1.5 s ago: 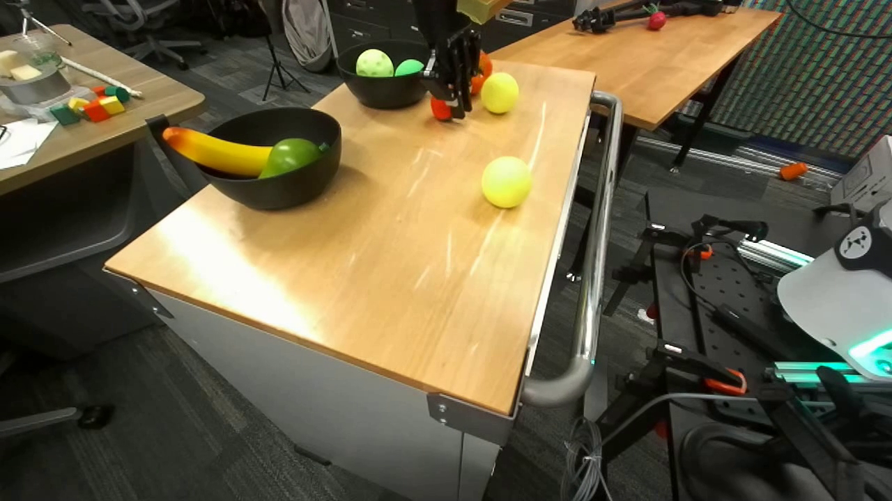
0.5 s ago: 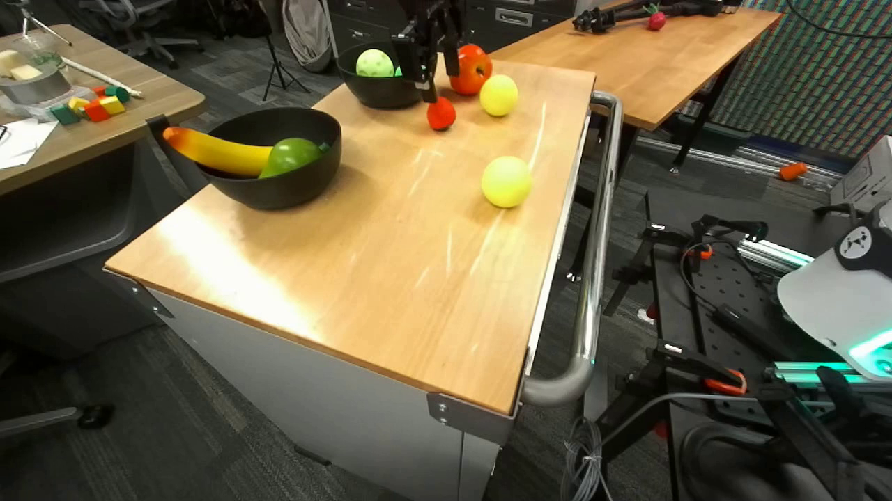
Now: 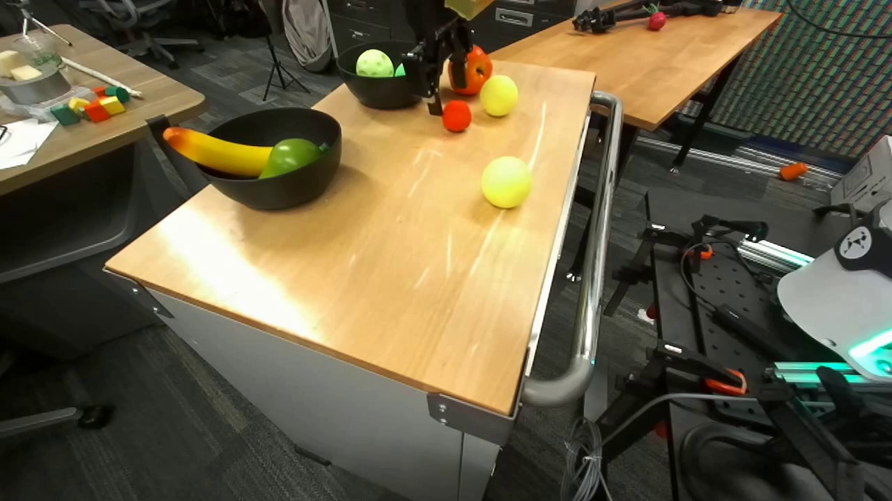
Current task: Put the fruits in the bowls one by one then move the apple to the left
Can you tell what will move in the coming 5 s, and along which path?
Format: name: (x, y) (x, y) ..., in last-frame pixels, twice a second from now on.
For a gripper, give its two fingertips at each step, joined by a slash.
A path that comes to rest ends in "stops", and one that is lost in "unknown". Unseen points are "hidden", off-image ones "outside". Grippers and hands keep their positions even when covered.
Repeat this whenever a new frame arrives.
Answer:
red strawberry: (457, 116) (455, 114) (452, 113) (443, 108) (331, 64) (263, 65) (277, 131) stops
gripper: (460, 89)/(438, 115) (468, 97)/(441, 125) (475, 110)/(456, 130) (464, 114)/(451, 129) (365, 36)/(350, 55) (286, 79)/(274, 101) (297, 92)/(277, 122) outside outside (460, 29)/(439, 47) (553, 104)/(550, 139)

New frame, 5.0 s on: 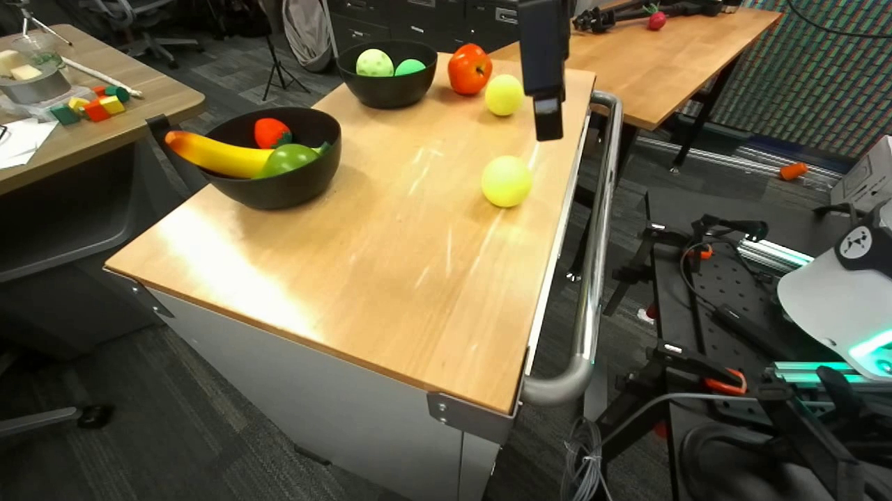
yellow ball: (506, 182) (504, 180) (503, 177) (491, 169) (457, 148) (429, 128) (459, 114) (468, 107) stops
gripper: (553, 104)/(550, 139) (556, 140)/(555, 187) (528, 156)/(524, 201) (513, 183)/(509, 207) (445, 148)/(445, 149) outside outside/(320, 7) outside/(332, 4) (416, 34)/(387, 52) (436, 41)/(416, 71) (456, 64)/(437, 97)

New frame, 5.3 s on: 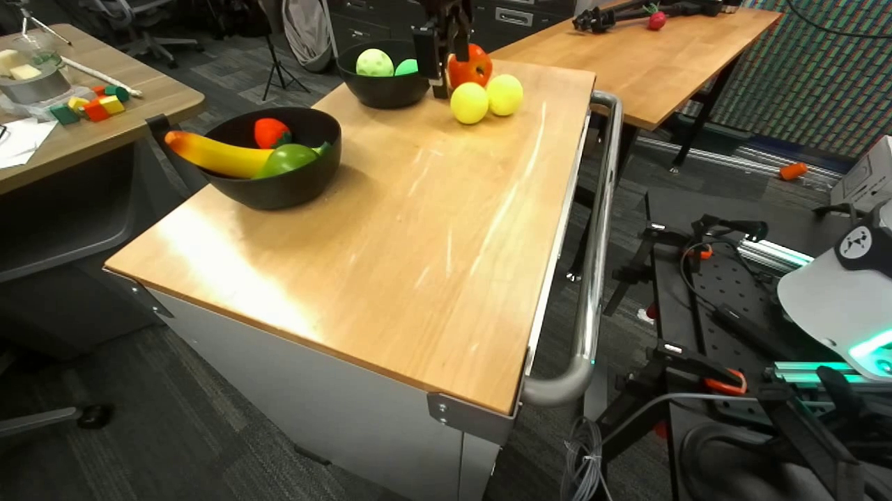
yellow ball: (470, 103) (470, 103) (470, 103) (455, 86) hidden (365, 7) (373, 51) (380, 80) stops
gripper: (461, 64)/(443, 98) (467, 78)/(449, 113) (475, 89)/(457, 122) (471, 97)/(460, 116) outside/(393, 8) outside/(351, 3) (382, 33)/(369, 51) outside/(361, 8) outside (513, 17)/(467, 32) (522, 33)/(476, 49)

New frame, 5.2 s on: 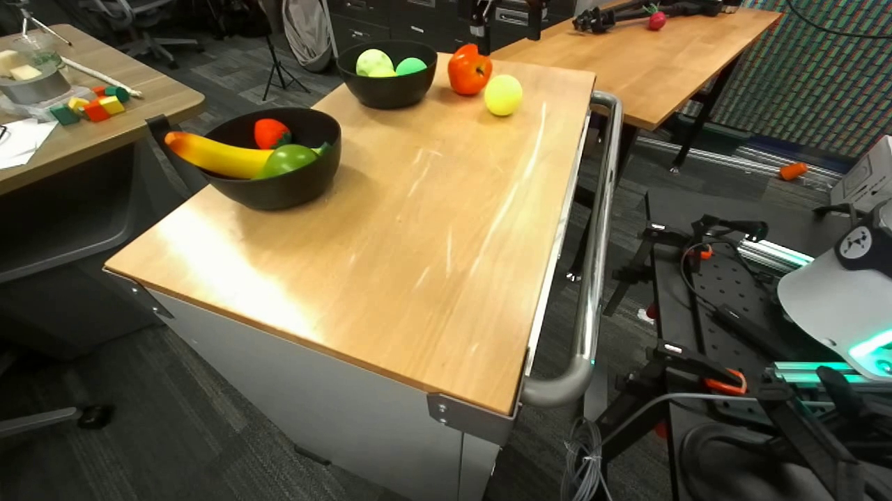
yellow ball: (503, 95) (503, 95) (503, 95) (501, 85) hidden hidden (399, 7) (402, 31) (403, 49) stops
gripper: (531, 41)/(486, 57) (531, 67)/(489, 78) (523, 96)/(484, 108) (511, 111)/(489, 117) (458, 21)/(445, 28) (401, 6)/(389, 14) (405, 35)/(393, 43) (415, 4)/(385, 19) outside/(414, 6) (499, 26)/(466, 39) (499, 44)/(464, 53)

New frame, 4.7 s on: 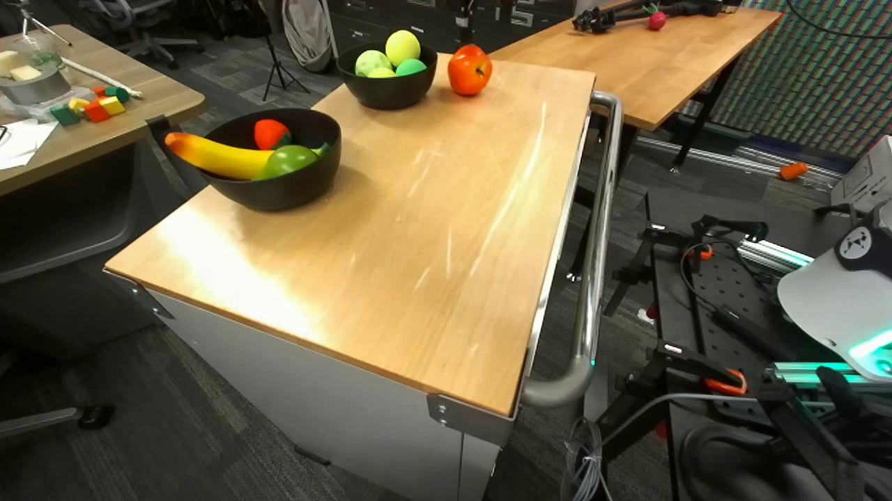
red apple: (470, 70) (470, 70) (470, 70) (471, 70) (468, 69) (476, 50) (446, 20) (413, 59) (422, 136) (436, 190) (449, 234)
gripper: (503, 35)/(469, 46) (497, 54)/(462, 63) (498, 74)/(463, 84) (495, 77)/(461, 88) (487, 78)/(457, 87) (496, 73)/(469, 83) (473, 12)/(451, 33) (433, 59)/(418, 93) (436, 127)/(433, 173) (461, 210)/(470, 269) (469, 238)/(479, 296)

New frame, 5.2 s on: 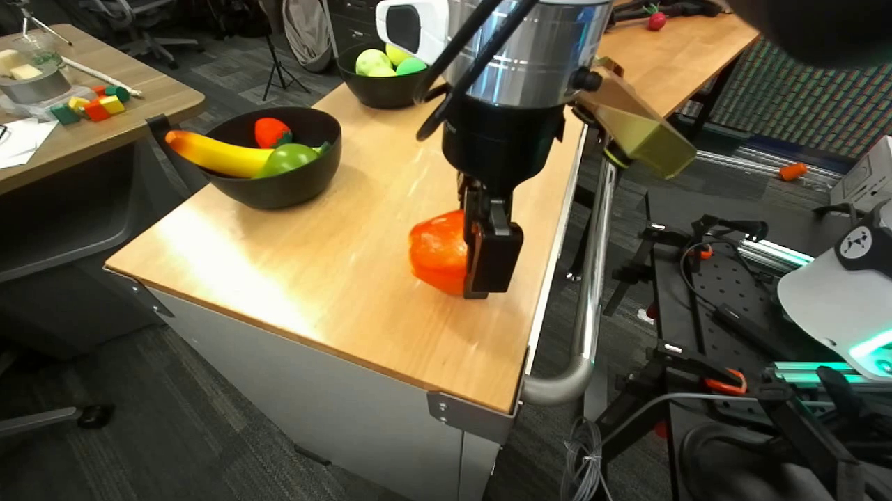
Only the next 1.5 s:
gripper: (466, 236)/(475, 295) (459, 211)/(465, 274) (452, 52)/(439, 96) outside/(480, 16)

